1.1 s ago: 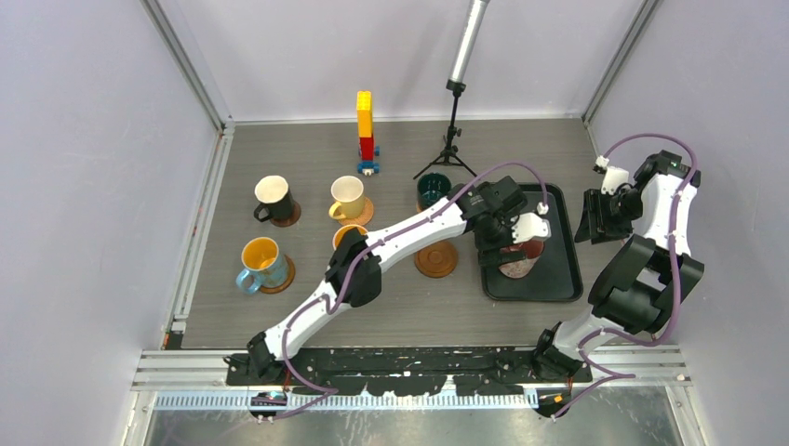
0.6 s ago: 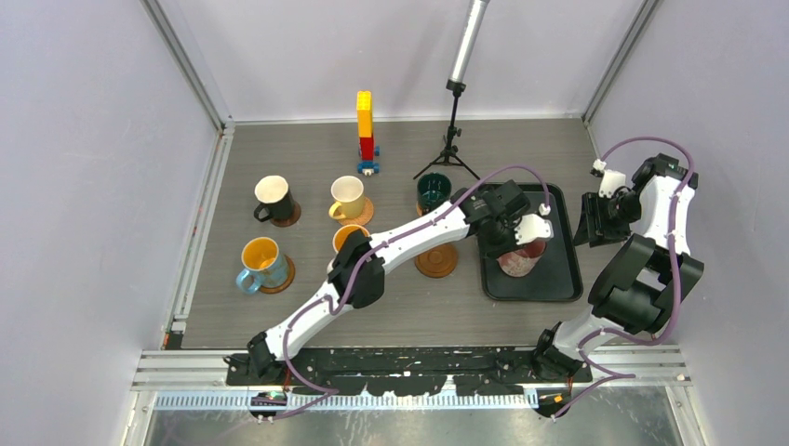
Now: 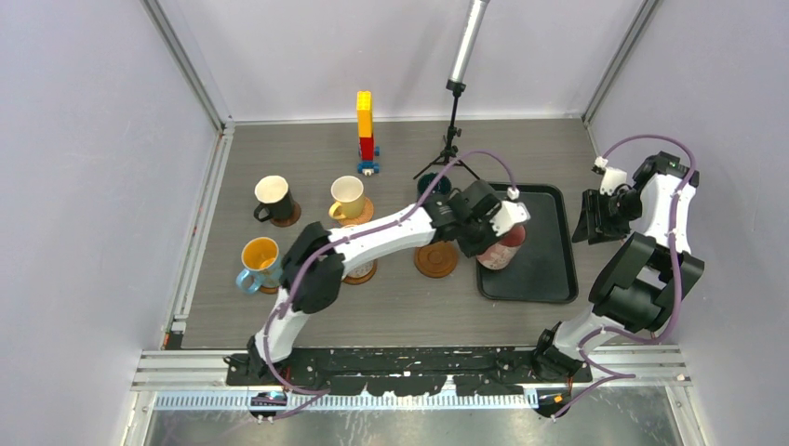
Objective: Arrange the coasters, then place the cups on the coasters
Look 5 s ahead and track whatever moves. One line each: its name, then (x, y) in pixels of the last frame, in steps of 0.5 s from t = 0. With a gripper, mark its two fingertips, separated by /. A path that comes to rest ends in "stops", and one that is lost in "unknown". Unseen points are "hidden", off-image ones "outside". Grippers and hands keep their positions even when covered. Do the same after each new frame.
pink mug: (502, 245) (461, 231) (441, 238) (440, 239) stops
robot's left gripper: (480, 243)/(483, 250) (441, 234)/(446, 240) (420, 246)/(425, 252) (422, 245)/(427, 250) (420, 252)/(426, 257) (420, 252)/(436, 266) (421, 256)/(438, 272) (400, 221)/(428, 246) (344, 178)/(376, 194) (302, 170)/(337, 177) (277, 171)/(313, 174)
robot's right gripper: (574, 240)/(589, 241) (571, 238)/(585, 240) (566, 237)/(579, 238) (565, 237)/(579, 239) (565, 237)/(579, 239) (565, 237)/(579, 239) (564, 237)/(577, 238) (540, 237)/(556, 236) (531, 206)/(549, 205) (535, 192)/(553, 190) (535, 179)/(553, 177)

